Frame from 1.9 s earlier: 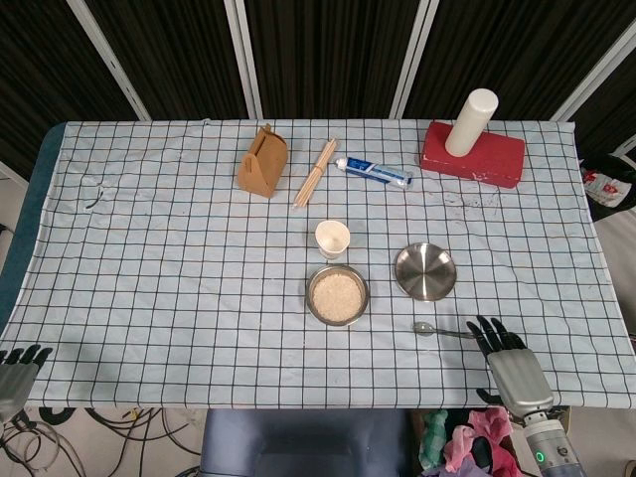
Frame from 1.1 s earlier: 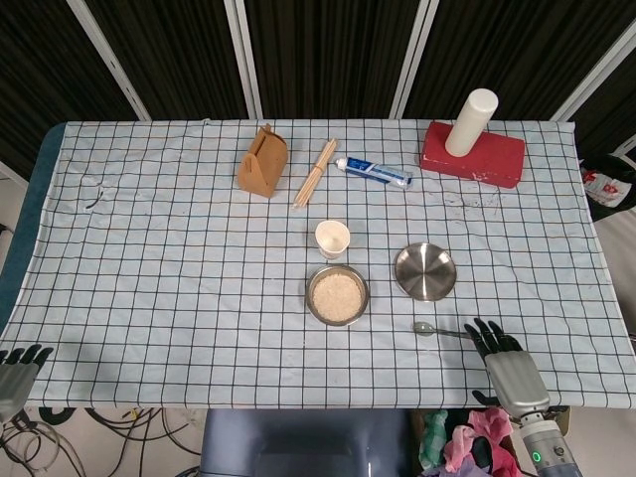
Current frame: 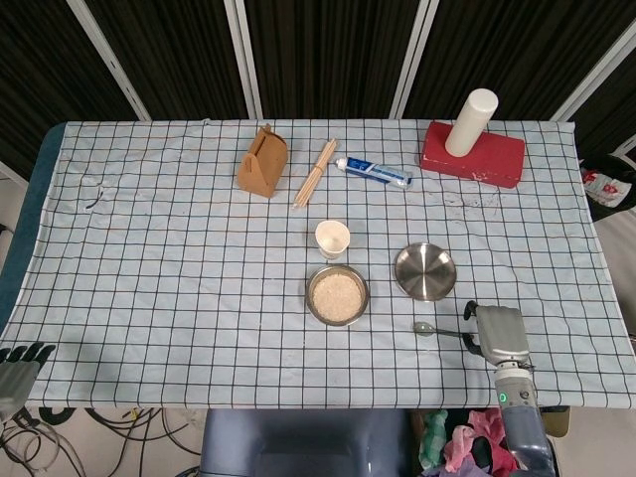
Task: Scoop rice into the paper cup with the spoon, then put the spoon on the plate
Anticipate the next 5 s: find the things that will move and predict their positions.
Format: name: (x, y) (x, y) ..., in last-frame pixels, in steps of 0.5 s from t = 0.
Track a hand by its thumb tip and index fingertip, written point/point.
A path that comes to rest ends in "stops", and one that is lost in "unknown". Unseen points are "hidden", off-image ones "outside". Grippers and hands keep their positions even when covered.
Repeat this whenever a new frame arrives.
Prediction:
metal spoon: (444, 332) (444, 332) (444, 332) (444, 332) (444, 332) (444, 330) (445, 329) (441, 318) (428, 296) (404, 276) (382, 274)
right robot hand: (464, 335)/(466, 318) (462, 336)/(464, 321) (462, 337)/(464, 324) (462, 336)/(464, 326) (462, 336)/(464, 328) (462, 336)/(465, 330) (463, 336)/(465, 331) (461, 324)/(461, 317) (454, 298)/(453, 290) (425, 279)/(423, 270) (396, 274)/(393, 264)

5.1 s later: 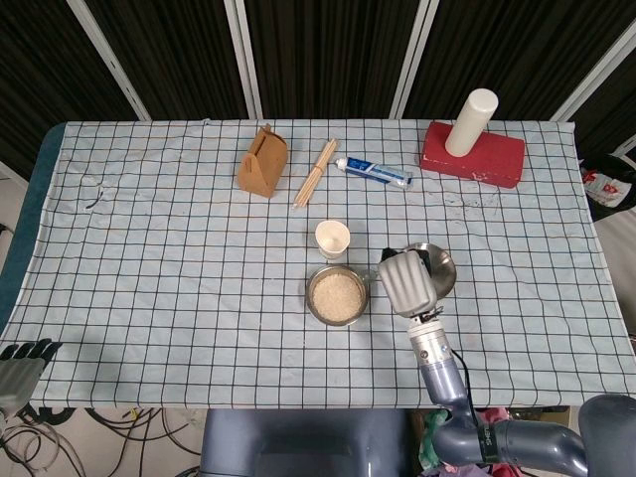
metal spoon: (378, 274) (368, 284) (361, 288) (359, 293) (360, 298) (361, 298) (360, 298) (358, 291) (357, 274) (363, 244) (374, 229)
right robot hand: (391, 273)/(388, 263) (378, 280)/(373, 272) (370, 284)/(364, 276) (370, 291)/(363, 283) (374, 296)/(368, 288) (377, 297)/(373, 288) (379, 298)/(375, 288) (381, 291)/(376, 281) (382, 275)/(378, 266) (387, 247)/(385, 238) (392, 232)/(390, 223)

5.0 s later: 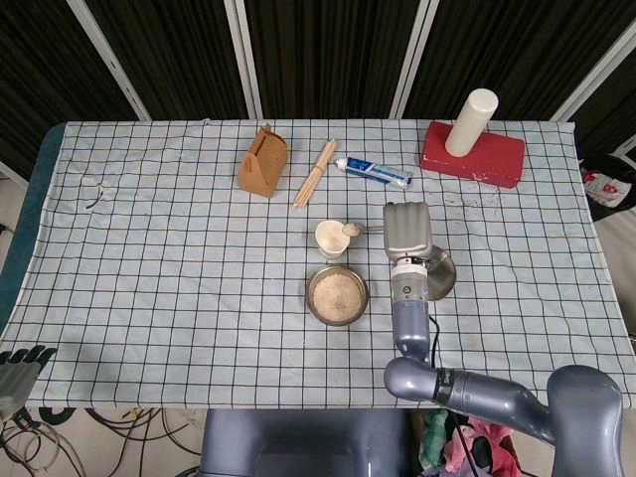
metal spoon: (374, 229) (368, 228) (360, 231) (351, 235) (350, 235) (357, 234) (350, 232) (350, 229) (387, 236) (456, 261) (453, 276)
right robot hand: (392, 232)/(390, 223) (382, 229)/(379, 220) (370, 227)/(366, 218) (360, 230)/(355, 221) (358, 231)/(352, 223) (364, 231)/(358, 223) (354, 228)/(348, 221) (353, 222)/(345, 216) (392, 233)/(386, 225) (469, 264)/(467, 254) (465, 277)/(465, 268)

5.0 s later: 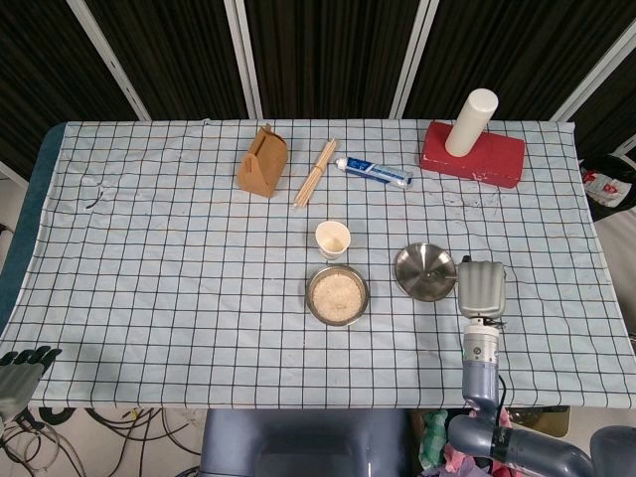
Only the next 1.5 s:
right robot hand: (465, 277)/(465, 268) (462, 279)/(463, 270) (469, 284)/(470, 247) (486, 289)/(486, 242)

